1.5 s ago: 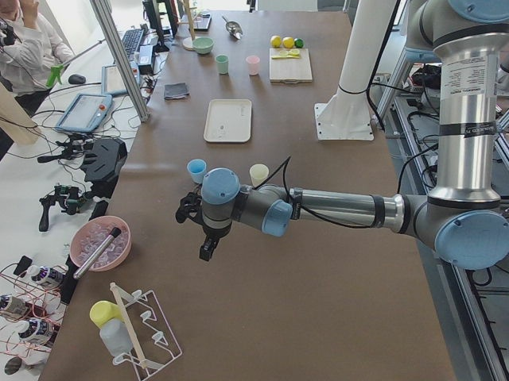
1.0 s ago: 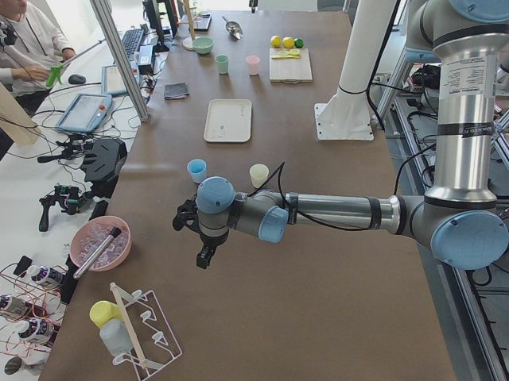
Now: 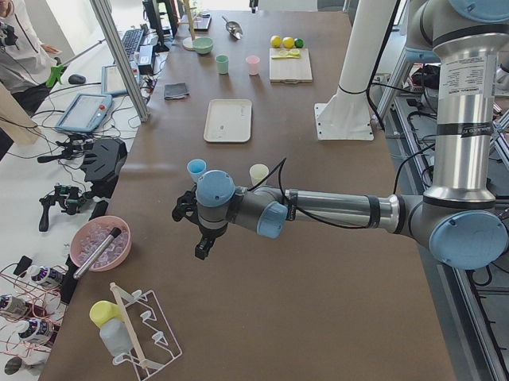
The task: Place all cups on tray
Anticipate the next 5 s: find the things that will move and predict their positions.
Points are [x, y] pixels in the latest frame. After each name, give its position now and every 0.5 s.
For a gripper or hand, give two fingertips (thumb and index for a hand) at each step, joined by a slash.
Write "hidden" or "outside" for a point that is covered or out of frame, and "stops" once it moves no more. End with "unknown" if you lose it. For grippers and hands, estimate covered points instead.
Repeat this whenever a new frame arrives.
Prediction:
pink cup: [253, 65] [253, 65] [253, 65] [253, 65] [253, 65] [253, 65] [253, 65] [254, 64] [249, 68] [243, 71] [238, 74]
human hand on the right: [54, 51]/[61, 52] [50, 50]/[57, 51] [45, 49]/[53, 50] [43, 48]/[50, 50] [46, 49]/[53, 51] stops
robot's left gripper: [205, 253]/[219, 229] [204, 250]/[219, 227] [200, 244]/[215, 221] [205, 229]/[218, 206] [214, 206]/[223, 185] [217, 192]/[225, 172] [218, 190]/[225, 170] [221, 190]/[227, 170] [234, 186]/[238, 166] [248, 189]/[252, 171] [256, 188]/[259, 175]
robot's right gripper: [254, 15]/[252, 9] [256, 15]/[253, 9] [256, 15]/[253, 11] [256, 18]/[251, 15] [252, 36]/[249, 32] [252, 55]/[250, 51] [254, 61]/[253, 58] [255, 62]/[255, 62] [250, 63]/[250, 63] [240, 67]/[240, 67] [240, 77]/[240, 77]

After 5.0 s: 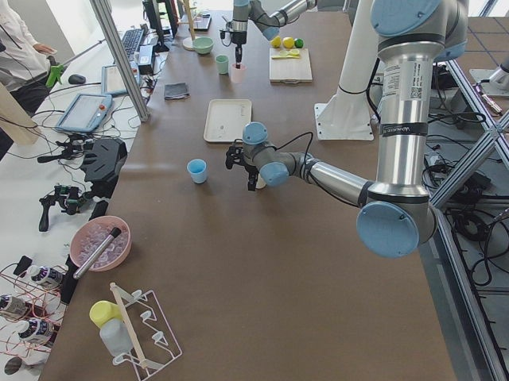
pale yellow cup: [258, 177] [251, 155] [243, 134] [238, 124] stops
pink cup: [238, 74] hidden hidden hidden hidden hidden [236, 99] stops
green cup: [222, 64] [222, 64] [222, 64] [222, 64] [222, 64] [222, 64] [222, 64] [220, 68] [216, 75] [218, 84] [223, 94]
human hand on the right: [48, 50]/[56, 52] [47, 51]/[55, 53] [46, 51]/[54, 54] [38, 48]/[47, 52] [24, 41]/[32, 47] [12, 36]/[18, 42] [4, 35]/[7, 42] [3, 36]/[4, 42] [2, 34]/[3, 41] [4, 36]/[6, 43] [7, 40]/[11, 48]
robot's left gripper: [256, 188]/[259, 175] [252, 167]/[252, 166] [239, 136]/[239, 136] [235, 129]/[235, 129] [228, 132]/[230, 122] [214, 135]/[219, 119] [207, 140]/[212, 124] [196, 164]/[203, 148] [192, 185]/[198, 169] stops
robot's right gripper: [240, 77]/[240, 77] [240, 89]/[240, 89] [240, 93]/[240, 92] [231, 77]/[232, 71] [222, 59]/[223, 53] [221, 59]/[223, 52] [224, 61]/[225, 57] [224, 61]/[224, 61] [218, 68]/[218, 68] [221, 84]/[221, 84] [226, 93]/[226, 93]

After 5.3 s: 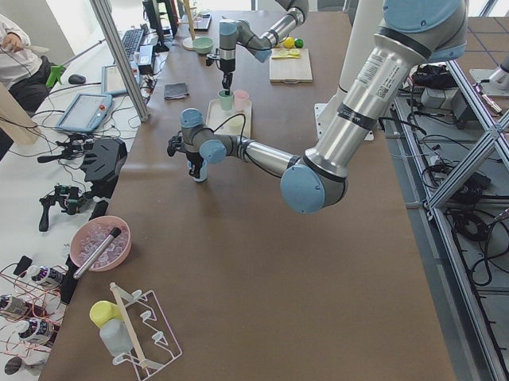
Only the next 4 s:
blue cup: [198, 170] [202, 135] [208, 129] [213, 128] stops
human hand on the right: [9, 43]/[14, 50] [23, 45]/[28, 53] [27, 41]/[33, 46] [30, 36]/[36, 38] [32, 31]/[39, 33] [33, 27]/[41, 29] [42, 46]/[50, 49] [49, 51]/[56, 54] [54, 52]/[60, 56]
robot's left gripper: [197, 181]/[201, 172] [200, 144]/[200, 143] [213, 128]/[214, 127] [205, 132]/[207, 123] [192, 164]/[199, 146] [190, 218]/[202, 198] [202, 249]/[215, 226] [204, 249]/[217, 226] [208, 247]/[219, 222]
robot's right gripper: [228, 97]/[229, 96] [221, 92]/[223, 89] [210, 78]/[214, 72] [208, 68]/[212, 62] [210, 46]/[211, 40] [219, 23]/[218, 16] [232, 20]/[229, 14] [235, 20]/[232, 14] [236, 20]/[233, 13]

